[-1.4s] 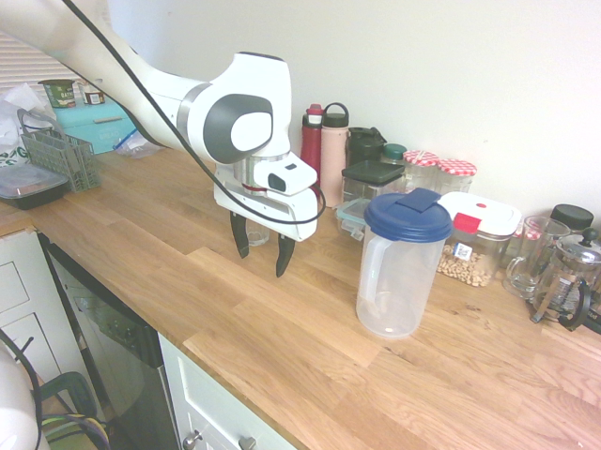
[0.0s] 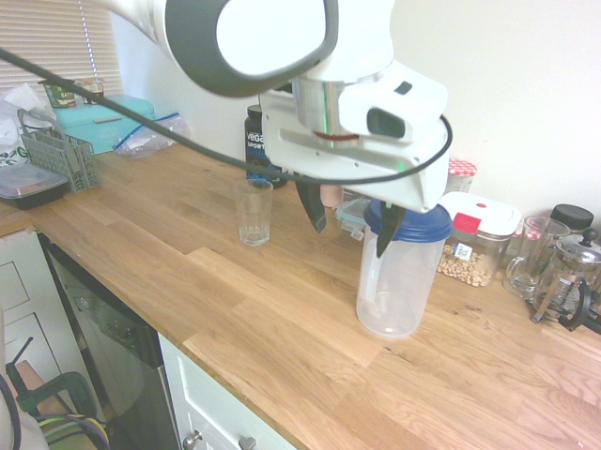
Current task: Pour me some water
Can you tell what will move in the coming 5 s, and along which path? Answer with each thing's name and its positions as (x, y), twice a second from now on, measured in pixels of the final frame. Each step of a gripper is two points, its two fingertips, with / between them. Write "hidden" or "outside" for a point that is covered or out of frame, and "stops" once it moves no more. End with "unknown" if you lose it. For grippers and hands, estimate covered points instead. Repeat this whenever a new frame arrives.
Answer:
clear pitcher with blue lid: (400, 263) (400, 263) (400, 263) (395, 257) (378, 236) (341, 209) (289, 191) (276, 187) (279, 191) (287, 197) (294, 192)
gripper: (380, 241)/(325, 219) (395, 275)/(344, 253) (392, 275)/(355, 260) (380, 271)/(362, 264) (376, 264)/(370, 262) (332, 198)/(326, 197) (282, 171)/(277, 171) (275, 154)/(269, 155) (276, 161)/(272, 163) (285, 161)/(281, 162) (288, 158)/(283, 159)

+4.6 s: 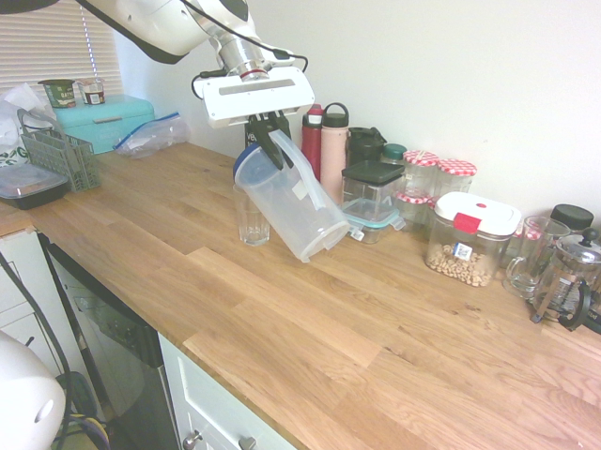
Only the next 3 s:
clear pitcher with blue lid: (290, 196) (296, 190) (310, 179) (351, 200) (397, 238) (405, 258) (401, 265)
gripper: (288, 159)/(283, 161) (288, 155)/(284, 156) (298, 145)/(292, 146) (343, 173)/(336, 173) (377, 241)/(371, 239) (386, 258)/(381, 256) (367, 265)/(363, 262)

